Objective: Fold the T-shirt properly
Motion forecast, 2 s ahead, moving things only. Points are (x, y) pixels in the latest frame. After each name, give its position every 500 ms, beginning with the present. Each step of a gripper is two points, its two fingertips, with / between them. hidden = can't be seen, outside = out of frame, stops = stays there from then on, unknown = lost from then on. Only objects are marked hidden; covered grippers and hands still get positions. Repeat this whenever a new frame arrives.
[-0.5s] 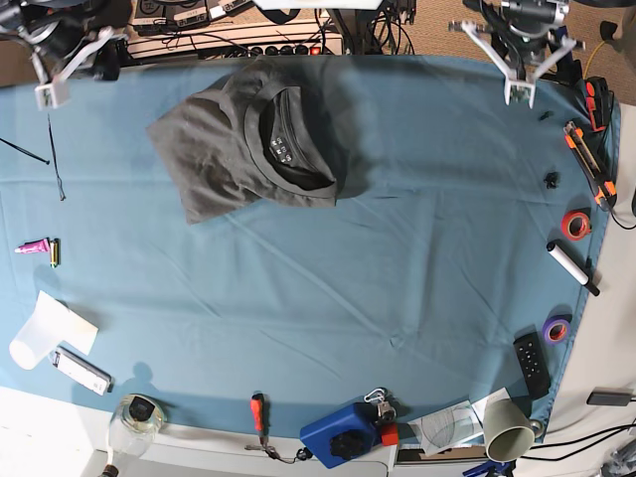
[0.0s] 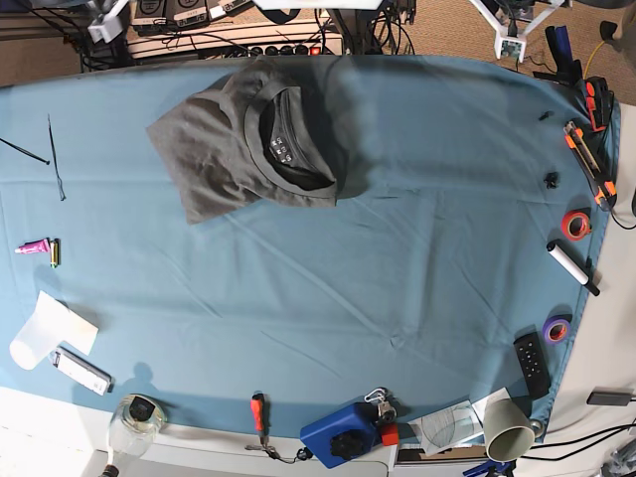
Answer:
robot's left gripper: (494, 17)/(493, 17) outside (441, 2)/(441, 2) (436, 28)/(436, 28) unknown
robot's right gripper: outside outside (225, 10)/(224, 10) (214, 35)/(214, 35) unknown

